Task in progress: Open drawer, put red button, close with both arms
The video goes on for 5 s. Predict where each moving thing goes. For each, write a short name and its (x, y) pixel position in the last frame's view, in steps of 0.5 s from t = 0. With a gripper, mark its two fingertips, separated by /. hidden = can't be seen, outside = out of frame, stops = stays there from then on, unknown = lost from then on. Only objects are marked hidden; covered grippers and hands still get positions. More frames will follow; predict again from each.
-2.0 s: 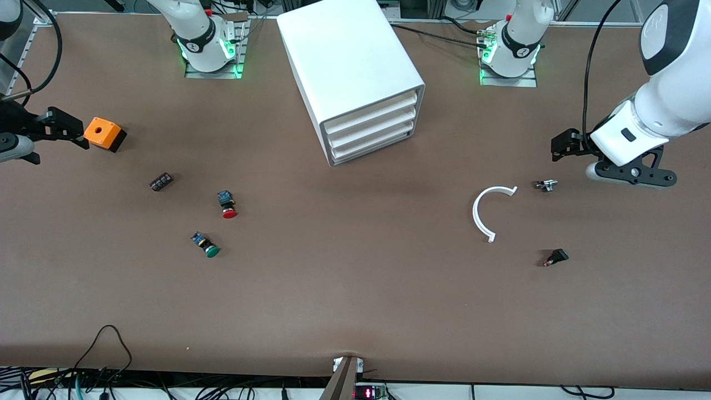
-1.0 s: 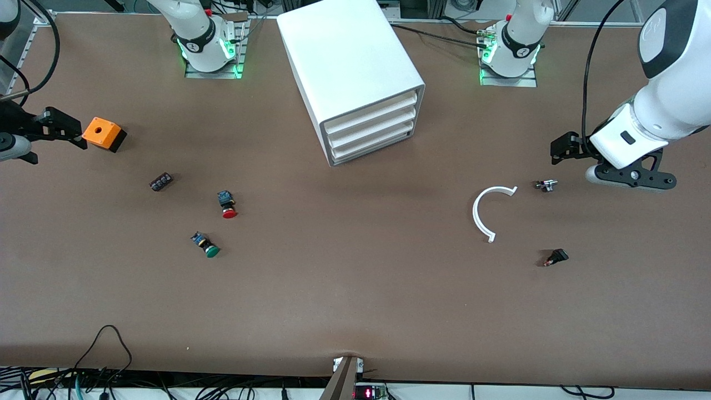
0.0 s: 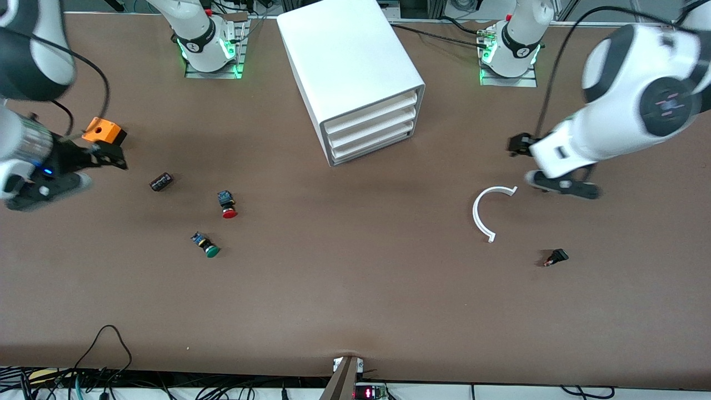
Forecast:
white cabinet drawer: (355, 82) (355, 82) (355, 82) (355, 82) (355, 82) (355, 82) (355, 82) (356, 82) (362, 105) (372, 129) (377, 139)
robot's left gripper: (510, 153)/(548, 163) (442, 142)/(469, 153) (410, 147)/(426, 161) (404, 136)/(409, 150) (397, 124)/(398, 135) (389, 121)/(390, 131) (386, 121)/(387, 127) (386, 122)/(387, 125) (390, 138)/(390, 140) (402, 159)/(402, 161) (408, 170)/(409, 172)
robot's right gripper: (86, 182)/(124, 167) (133, 210)/(166, 195) (171, 230)/(200, 214) (189, 245)/(217, 229) (201, 227)/(228, 214) (202, 215)/(229, 203) (206, 209)/(233, 197) (208, 206)/(234, 193) (215, 202)/(233, 194) stops

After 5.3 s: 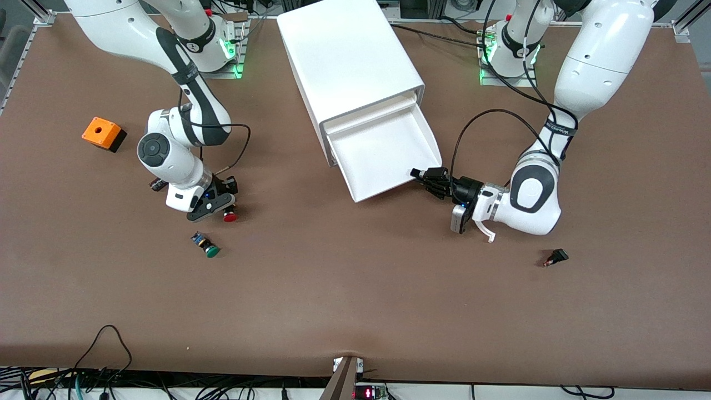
red push button: (228, 208) (221, 220) (207, 234) (237, 224) (292, 190) (337, 168) (369, 153) (379, 152) (383, 156) stops
robot's left gripper: (410, 173)/(411, 176) (419, 176)/(423, 188) (429, 182)/(444, 192) (456, 184)/(482, 193) (511, 186)/(549, 197) (522, 190)/(560, 197) (563, 198)/(602, 200) (553, 202)/(591, 204) (551, 203)/(588, 205) (547, 205)/(584, 202) (540, 202)/(576, 196)
robot's right gripper: (219, 205)/(231, 199) (213, 217)/(225, 210) (197, 232)/(210, 221) (222, 227)/(234, 213) (278, 194)/(285, 179) (324, 176)/(326, 160) (357, 160)/(356, 146) (366, 163)/(363, 150) (374, 165)/(369, 153) (371, 174)/(365, 155) (348, 194)/(346, 163)

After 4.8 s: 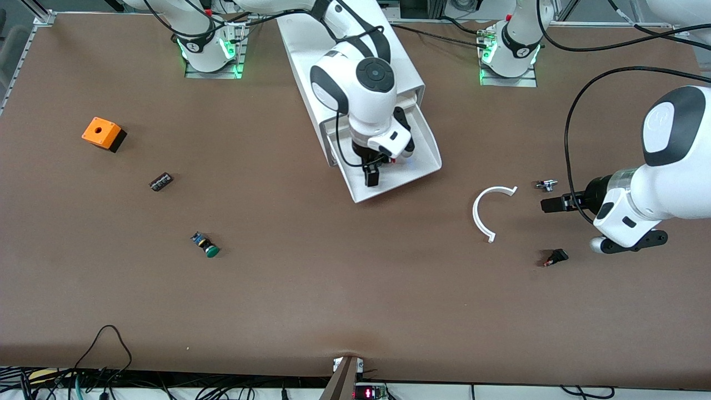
red push button: (380, 159) (380, 159) (380, 159) (380, 159) (378, 154) (376, 148) (371, 137) (364, 122) hidden hidden hidden
white cabinet drawer: (381, 146) (381, 146) (381, 146) (381, 146) (379, 141) (377, 135) (371, 124) (362, 99) (356, 84) stops
robot's left gripper: (543, 205)/(580, 199) (528, 199)/(563, 192) (485, 205)/(516, 196) (432, 203)/(462, 197) (397, 201)/(424, 194) (388, 193)/(415, 183) (382, 170)/(410, 160) (372, 147)/(401, 137) (368, 137)/(396, 126) (365, 139)/(393, 128) (403, 164)/(435, 155)
robot's right gripper: (367, 184)/(361, 156) (311, 208)/(316, 173) (257, 228)/(277, 194) (185, 237)/(223, 218) (110, 215)/(150, 205) (68, 198)/(104, 189) (47, 175)/(88, 163) (53, 167)/(94, 154) (52, 162)/(93, 150) (43, 159)/(85, 148) (40, 154)/(83, 143)

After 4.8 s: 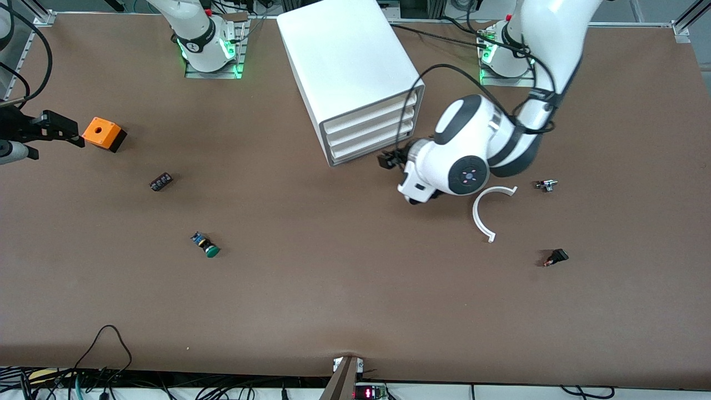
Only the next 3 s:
robot's left gripper: (384, 153)/(414, 142) (434, 174)/(468, 170) (493, 189)/(534, 193) (544, 185)/(589, 192) (577, 149)/(623, 155) stops

